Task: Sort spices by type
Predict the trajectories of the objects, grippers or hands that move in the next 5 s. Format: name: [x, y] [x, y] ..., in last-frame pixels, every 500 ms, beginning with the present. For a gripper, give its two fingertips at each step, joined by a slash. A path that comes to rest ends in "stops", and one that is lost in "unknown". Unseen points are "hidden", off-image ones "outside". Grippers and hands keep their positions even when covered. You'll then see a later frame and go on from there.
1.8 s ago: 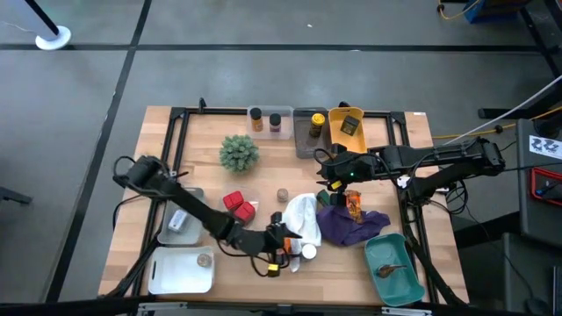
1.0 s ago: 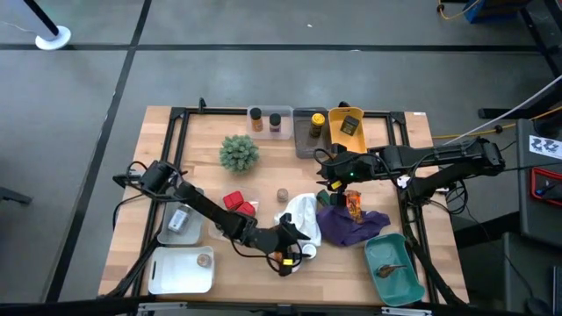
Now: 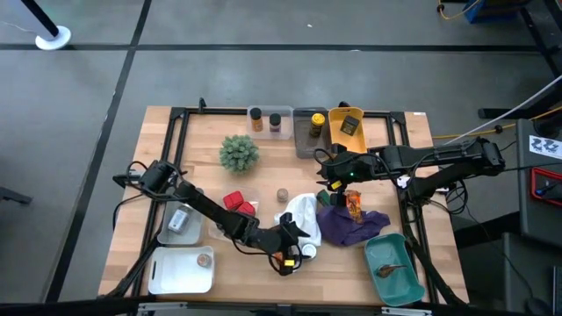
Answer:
white-capped spice bottle: [308, 251] [308, 251] [309, 250] [310, 249] [311, 247] [310, 244] [309, 242] stops
robot's left gripper: [310, 239]/[311, 258] [311, 242]/[311, 261] [314, 242]/[314, 260] [314, 244]/[314, 255] [316, 241]/[315, 254] [316, 236]/[316, 249] [314, 236]/[313, 249] stops
robot's right gripper: [317, 182]/[318, 174] [317, 182]/[318, 174] [317, 182]/[318, 174] [318, 182]/[318, 174] [318, 195]/[318, 188] [315, 213]/[313, 205] [325, 225]/[320, 219] [320, 232]/[315, 224] [319, 233]/[315, 225] [314, 233]/[314, 232] [313, 232]/[313, 231]

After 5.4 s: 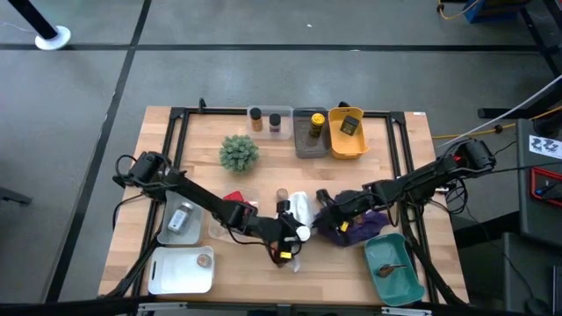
white-capped spice bottle: [302, 235] [301, 237] [300, 239] [301, 239] [302, 239] [304, 237] [261, 209] [212, 200] [198, 198] stops
robot's left gripper: [305, 231]/[304, 244] [305, 235]/[304, 248] [302, 234]/[303, 248] [303, 233]/[303, 250] [303, 235]/[303, 246] [304, 232]/[303, 243] [260, 203]/[261, 214] [211, 196]/[216, 205] [194, 195]/[201, 202] stops

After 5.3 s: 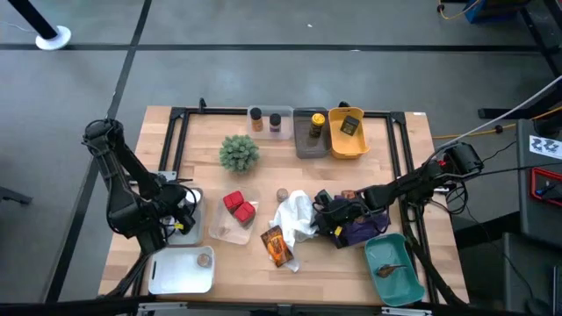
white-capped spice bottle: [195, 200] [197, 201] [197, 204] [195, 207] [194, 210] [194, 212] [195, 214] [195, 215] hidden hidden hidden
robot's left gripper: [190, 195]/[196, 203] [192, 197]/[200, 202] [201, 206]/[208, 213] [197, 207]/[207, 216] [197, 209]/[206, 219] [199, 207]/[207, 217] [212, 204]/[219, 213] [250, 215]/[253, 231] [276, 238]/[273, 255] [280, 243]/[275, 259] [283, 247]/[277, 262]
robot's right gripper: [313, 233]/[311, 227] [313, 233]/[311, 227] [313, 233]/[311, 227] [313, 233]/[311, 227] [313, 233]/[311, 227] [313, 232]/[311, 226] [316, 229]/[313, 223] [319, 229]/[317, 223] [328, 236]/[326, 229] [334, 250]/[332, 243] [340, 262]/[337, 255]

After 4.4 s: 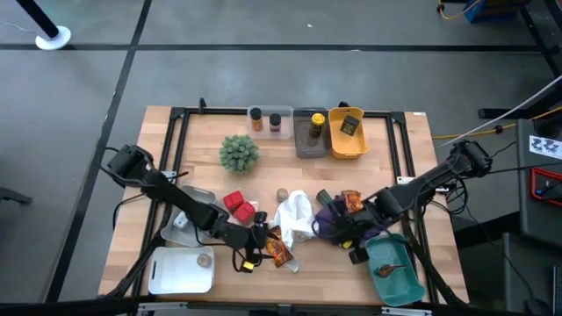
orange and brown spice packet: [278, 246] [278, 246] [278, 246] [278, 246] [277, 248] [277, 250] [277, 251] [281, 251] [290, 244] [298, 240] [300, 243]
robot's left gripper: [279, 242]/[275, 258] [281, 246]/[275, 261] [284, 249]/[278, 263] [283, 246]/[277, 260] [284, 240]/[278, 254] [281, 245]/[276, 255] [278, 250]/[278, 252] [281, 250]/[281, 250] [291, 234]/[291, 234] [300, 232]/[300, 233] [299, 237]/[299, 238]
robot's right gripper: [333, 244]/[330, 238] [339, 260]/[337, 253] [339, 260]/[336, 253] [338, 260]/[336, 253] [338, 260]/[336, 253] [337, 259]/[335, 252] [337, 258]/[334, 251] [329, 253]/[328, 245] [320, 241]/[320, 233] [305, 234]/[306, 227] [299, 235]/[300, 228]

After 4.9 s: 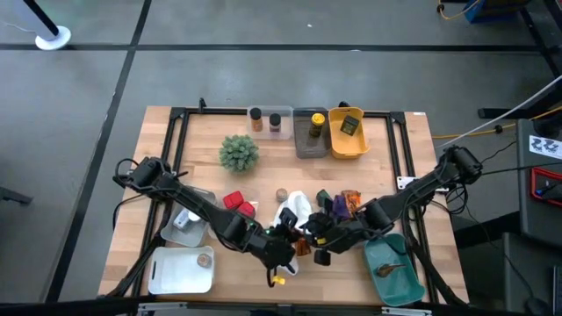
orange and brown spice packet: [299, 243] [300, 245] [300, 246] [300, 246] [301, 246] [304, 244] [308, 241] [309, 239] [313, 236] [333, 241] [359, 252]
robot's left gripper: [300, 236]/[299, 237] [300, 239]/[300, 239] [301, 238]/[301, 239] [300, 239]/[300, 240] [300, 240]/[299, 241] [301, 240]/[300, 241] [303, 236]/[302, 237] [305, 233]/[304, 235] [306, 237]/[303, 249] [291, 242]/[288, 253] [291, 235]/[290, 246]
robot's right gripper: [299, 235]/[300, 228] [297, 233]/[298, 226] [297, 233]/[297, 226] [294, 233]/[295, 226] [294, 233]/[294, 232] [295, 232]/[295, 231] [298, 226]/[298, 226] [299, 226]/[299, 226] [301, 224]/[301, 224] [322, 228]/[322, 228] [359, 237]/[359, 237]

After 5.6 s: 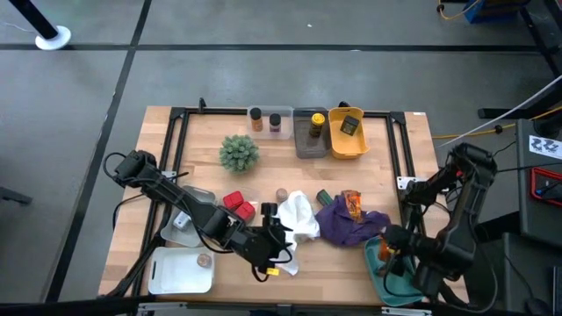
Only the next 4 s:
robot's left gripper: [293, 230]/[292, 241] [293, 228]/[293, 239] [295, 197]/[297, 207] [288, 176]/[293, 186] [278, 177]/[286, 186] [279, 184]/[287, 193] [280, 189]/[287, 197] stops
robot's right gripper: [381, 235]/[381, 235] [387, 244]/[390, 237] [389, 249]/[394, 236] [388, 249]/[393, 237] [388, 251]/[392, 238] [384, 252]/[389, 240] [383, 252]/[388, 239] stops

